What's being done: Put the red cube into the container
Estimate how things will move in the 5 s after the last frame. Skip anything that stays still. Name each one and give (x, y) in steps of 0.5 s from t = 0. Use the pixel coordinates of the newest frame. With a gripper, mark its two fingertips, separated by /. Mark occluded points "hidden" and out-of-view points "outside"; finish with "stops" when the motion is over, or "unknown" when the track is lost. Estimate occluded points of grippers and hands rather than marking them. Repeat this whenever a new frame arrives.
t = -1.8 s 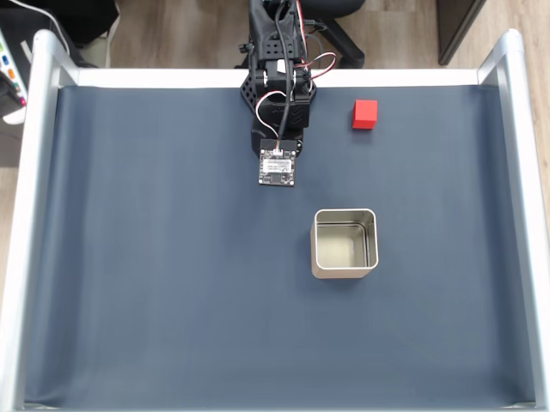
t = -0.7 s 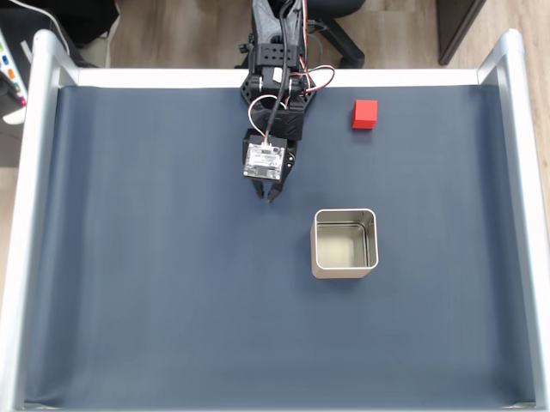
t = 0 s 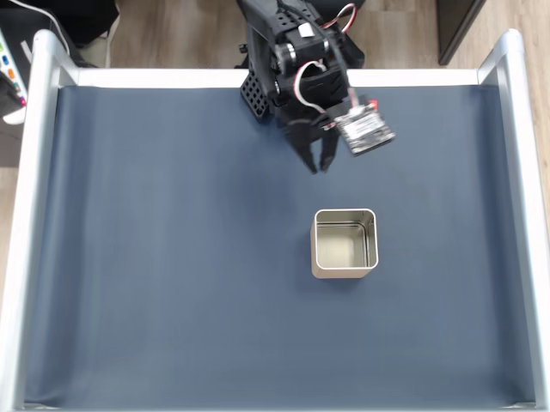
red cube: (364, 114) (364, 114) (364, 114) (364, 114) (364, 114) (364, 114) (367, 116) (374, 122) (381, 128) (421, 155) (394, 185)
gripper: (313, 174)/(313, 174) (369, 123)/(373, 118) (365, 106)/(372, 84) (354, 106)/(359, 84) (357, 108)/(363, 85) (361, 119)/(367, 96) (362, 123)/(369, 100) (362, 125)/(365, 112) (372, 132)/(377, 119) (407, 157)/(416, 144) (376, 205)/(390, 195)

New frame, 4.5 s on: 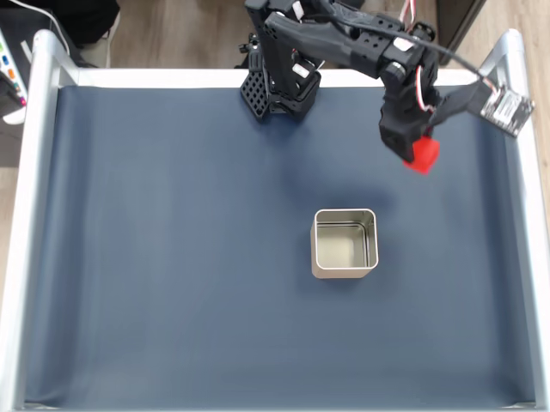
red cube: (421, 155) (394, 185) (366, 215) (345, 240) (347, 247) (349, 251) stops
gripper: (407, 157)/(416, 144) (376, 205)/(390, 195) (341, 237)/(358, 231) (333, 239)/(349, 233) (333, 242)/(353, 236) (335, 246)/(364, 238) (336, 246)/(364, 238) (329, 249)/(329, 249) (267, 220)/(267, 220) (265, 202)/(265, 202) (269, 182)/(269, 182)

